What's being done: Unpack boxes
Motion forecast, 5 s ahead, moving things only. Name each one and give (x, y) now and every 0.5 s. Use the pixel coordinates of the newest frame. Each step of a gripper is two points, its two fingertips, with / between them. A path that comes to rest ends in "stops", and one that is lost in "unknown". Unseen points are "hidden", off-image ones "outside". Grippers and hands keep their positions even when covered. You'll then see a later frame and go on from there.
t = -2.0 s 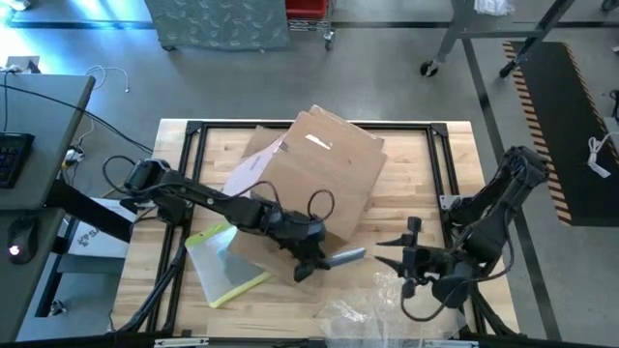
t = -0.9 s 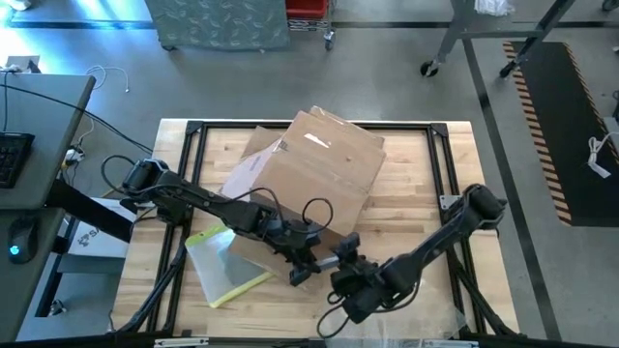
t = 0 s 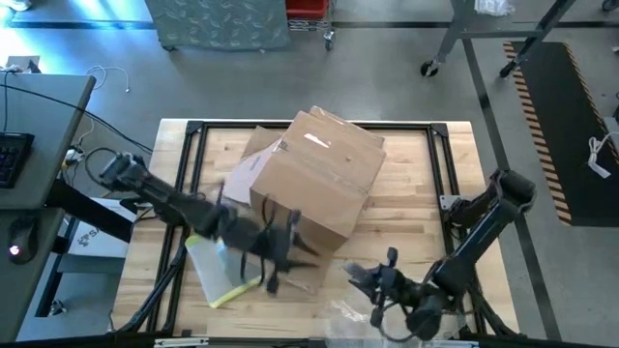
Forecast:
gray utility knife: (357, 273) (360, 270) (360, 264) (359, 258) (359, 255) (358, 253) (358, 252) (362, 256) (369, 271) (362, 300) (359, 308)
robot's left gripper: (320, 262)/(318, 269) (351, 280)/(351, 280) (357, 279)/(357, 279) (362, 262)/(362, 262) (361, 256)/(361, 256) (361, 251)/(361, 251) (359, 248)/(359, 248) (360, 250)/(360, 250) (351, 267)/(351, 267) (356, 293)/(345, 307) (357, 296)/(341, 315)
robot's right gripper: (349, 279)/(351, 273) (350, 281)/(350, 274) (346, 273)/(347, 265) (343, 265)/(344, 259) (342, 271)/(343, 264) (342, 274)/(343, 267) (342, 276)/(343, 270) (344, 270)/(345, 264) (355, 279)/(356, 272) (352, 318)/(349, 311) (356, 325)/(352, 319)

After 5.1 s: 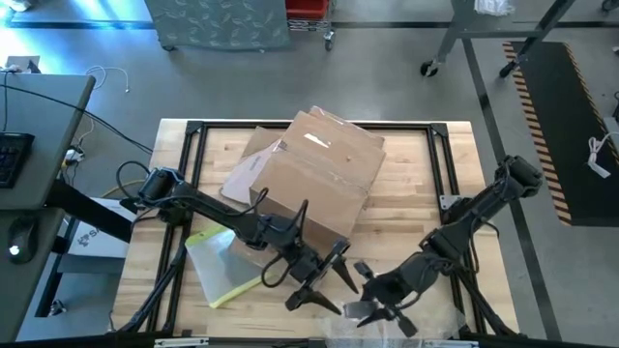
gray utility knife: (360, 309) (362, 314) (354, 312) (346, 310) (331, 287) (317, 257) (327, 257) (327, 262) (328, 262) (356, 224) (347, 184)
robot's left gripper: (357, 295)/(341, 314) (355, 300)/(339, 319) (347, 317)/(329, 334) (349, 316)/(340, 328) (346, 306)/(343, 311) (335, 253)/(334, 259) (324, 252)/(323, 258) (324, 260)/(322, 265) (323, 261)/(322, 267) (305, 208)/(308, 223) (266, 160)/(271, 167)
robot's right gripper: (358, 326)/(354, 320) (362, 329)/(357, 323) (346, 333)/(341, 328) (342, 328)/(337, 323) (346, 324)/(337, 313) (357, 280)/(358, 263) (364, 276)/(372, 260) (341, 274)/(347, 256) (329, 265)/(330, 260) (370, 234)/(373, 229) (348, 191)/(349, 188)

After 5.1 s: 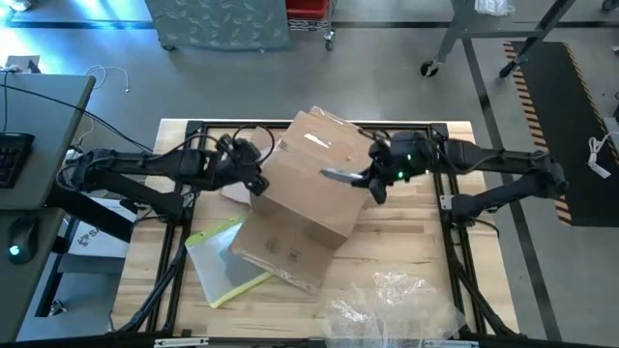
brown cardboard box: (308, 195) (335, 205) (337, 205) (339, 206) stops
gray utility knife: (343, 176) (350, 173) (344, 170) (337, 168) (331, 166) (328, 167) (330, 169) (335, 172) (330, 171) (324, 167) (323, 162)
robot's left gripper: (259, 154)/(264, 160) (286, 196)/(288, 199) (299, 173)/(300, 177) (315, 164)/(311, 181) (312, 166)/(309, 181) (313, 168)/(311, 183) (312, 169)/(311, 184) (312, 169)/(310, 184) (318, 162)/(318, 179) (320, 168)/(320, 173) (312, 162)/(312, 165)
robot's right gripper: (351, 184)/(352, 182) (359, 179)/(359, 176) (348, 173)/(349, 169) (350, 170)/(350, 166) (341, 169)/(342, 165) (338, 170)/(339, 166) (339, 172)/(339, 168) (350, 176)/(350, 172) (341, 175)/(341, 171) (333, 173)/(333, 169) (349, 164)/(350, 151)

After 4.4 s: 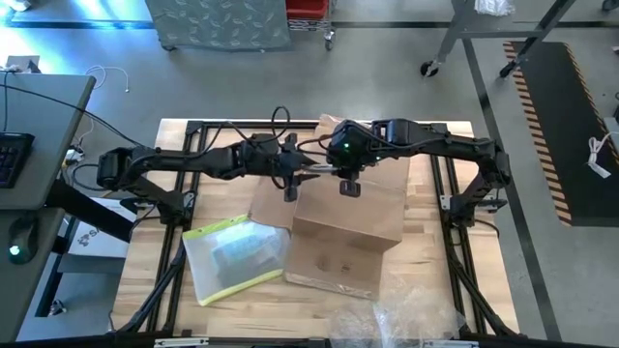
gray utility knife: (324, 168) (324, 163) (323, 159) (331, 164) (336, 167) (339, 159) (342, 149) (333, 155) (329, 158) stops
robot's left gripper: (320, 165)/(320, 174) (315, 168)/(316, 171) (312, 156)/(312, 161) (324, 167)/(324, 172) (326, 172)/(326, 176) (315, 163)/(317, 175) (312, 160)/(309, 175) (312, 167)/(310, 180) stops
robot's right gripper: (333, 173)/(333, 169) (343, 170)/(343, 159) (354, 166)/(356, 151) (340, 186)/(340, 168) (335, 180)/(334, 167) (324, 150)/(325, 146) (328, 148)/(329, 145) (316, 155)/(317, 152) (314, 156)/(316, 153) stops

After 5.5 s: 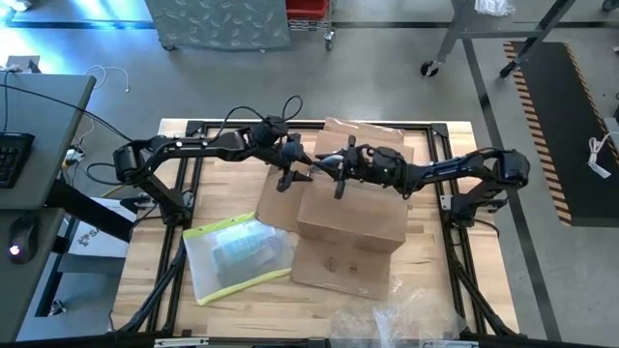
robot's left gripper: (312, 171)/(309, 184) (312, 171)/(309, 184) (312, 172)/(309, 185) (313, 170)/(309, 183) (322, 173)/(318, 188) (321, 176)/(319, 190) stops

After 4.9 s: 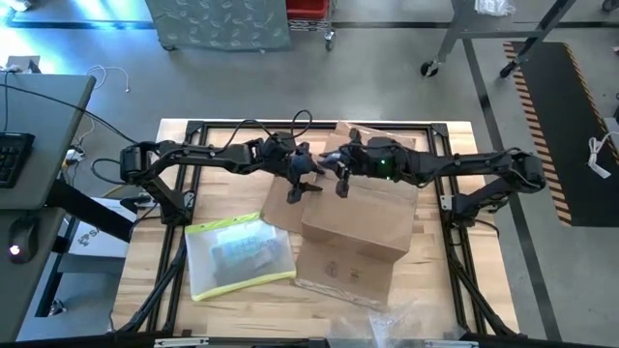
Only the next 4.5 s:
gray utility knife: (333, 159) (337, 162) (342, 164) (343, 168) (341, 168) (338, 168) stops
robot's right gripper: (317, 162)/(318, 158) (320, 165)/(321, 162) (324, 169)/(324, 165) (326, 170)/(326, 166) (324, 170)/(324, 166) (320, 170)/(321, 166) stops

